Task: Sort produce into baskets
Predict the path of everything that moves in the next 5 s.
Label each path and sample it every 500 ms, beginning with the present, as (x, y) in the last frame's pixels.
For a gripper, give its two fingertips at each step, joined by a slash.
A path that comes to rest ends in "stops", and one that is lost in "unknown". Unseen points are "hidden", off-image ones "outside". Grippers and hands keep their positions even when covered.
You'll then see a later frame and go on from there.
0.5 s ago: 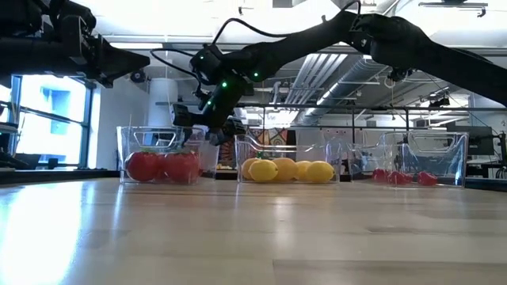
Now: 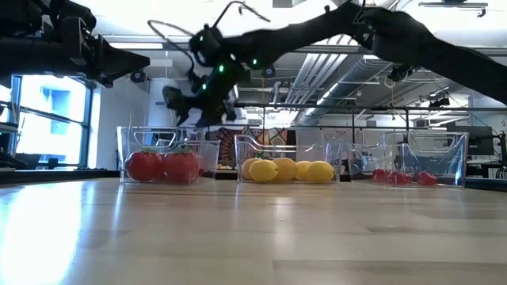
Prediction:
robot's left gripper: (150, 62)/(150, 62) (150, 63)/(150, 63) (150, 64)/(150, 64) (150, 66)/(150, 66) (150, 65)/(150, 65) (150, 59)/(150, 59) (149, 60)/(149, 60) (148, 60)/(148, 60) (136, 64)/(136, 64) (135, 82)/(135, 82) (136, 85)/(136, 85)
robot's right gripper: (174, 127)/(194, 130) (183, 115)/(184, 115) (187, 116)/(187, 116) (198, 117)/(198, 117) (221, 107)/(221, 107) (284, 110)/(284, 110) (339, 103)/(339, 103) (362, 105)/(362, 105) (383, 89)/(383, 89) (385, 93)/(385, 93) (383, 100)/(383, 100)

